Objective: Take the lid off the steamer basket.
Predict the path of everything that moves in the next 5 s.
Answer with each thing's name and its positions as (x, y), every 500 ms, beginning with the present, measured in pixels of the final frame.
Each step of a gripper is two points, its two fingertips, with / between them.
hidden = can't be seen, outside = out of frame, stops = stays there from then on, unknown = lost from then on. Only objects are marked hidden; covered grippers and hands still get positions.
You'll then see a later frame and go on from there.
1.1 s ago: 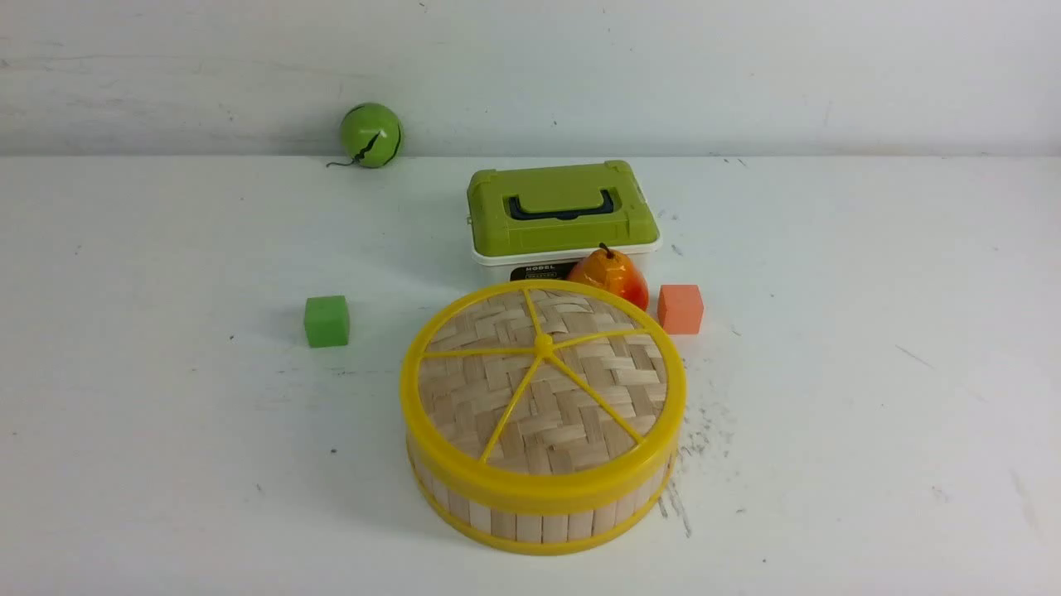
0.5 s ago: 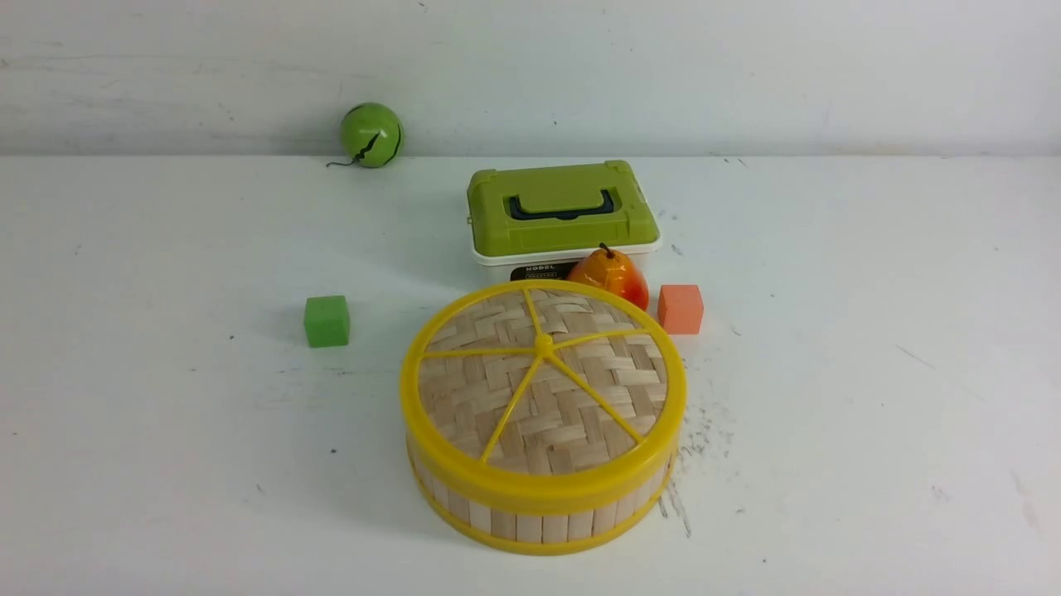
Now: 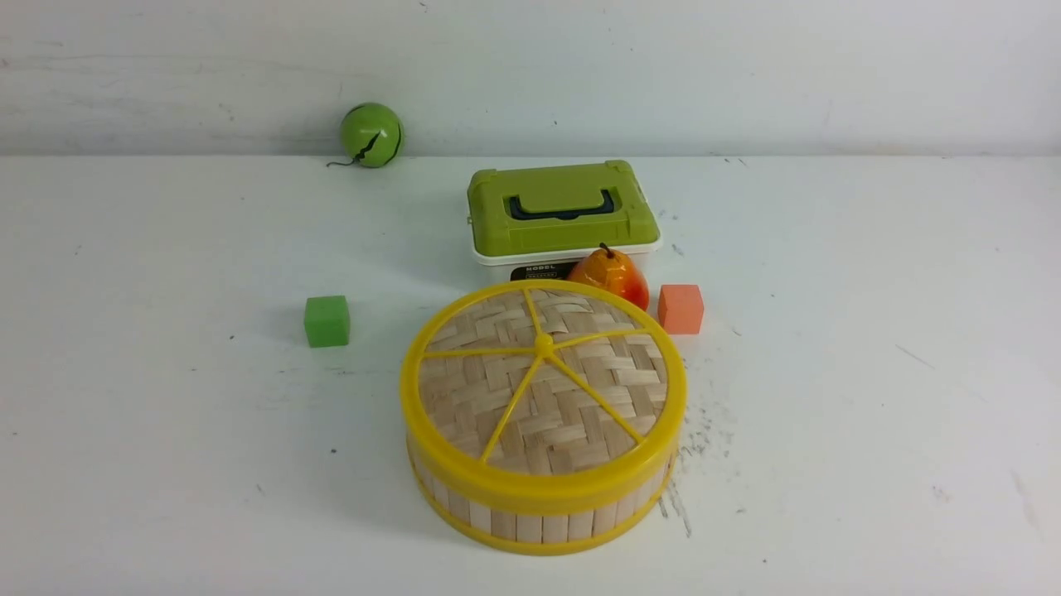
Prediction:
woven steamer lid with yellow rim: (544, 391) (544, 391) (544, 391) (544, 391) (544, 391) (544, 391) (544, 391) (609, 305) (711, 285) (794, 387) (849, 455)
robot's right gripper: outside outside outside outside (871, 284)/(872, 283) (563, 295)/(582, 282) (531, 355)/(561, 332) (546, 302)/(558, 293) (905, 325)/(921, 318) (858, 400)/(873, 396) (844, 406)/(891, 397)

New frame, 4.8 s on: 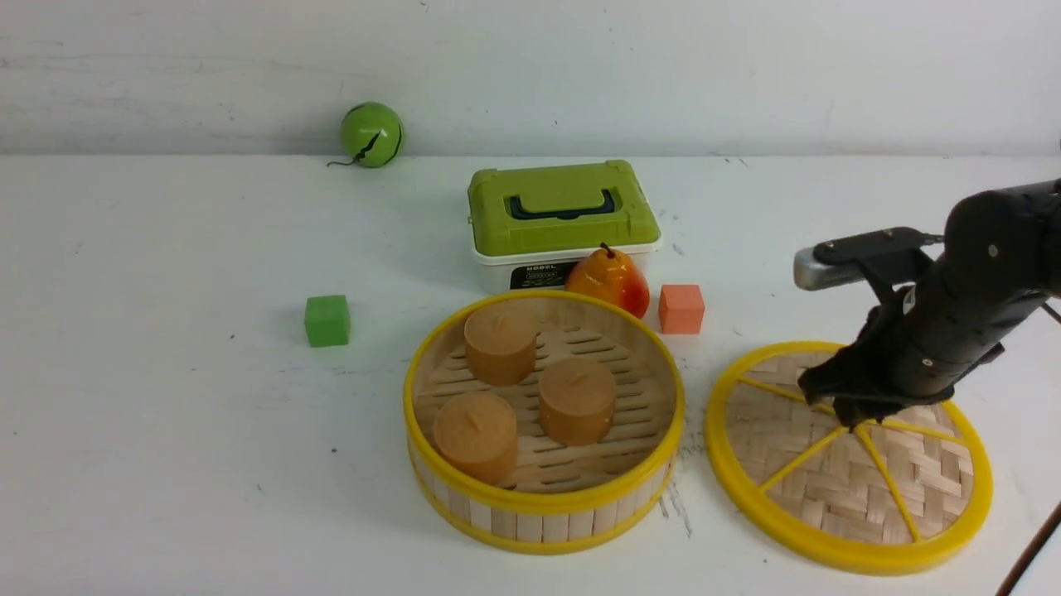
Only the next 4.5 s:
robot's right gripper: (842, 412)/(869, 405) (955, 333)/(986, 328) outside outside outside outside outside stops

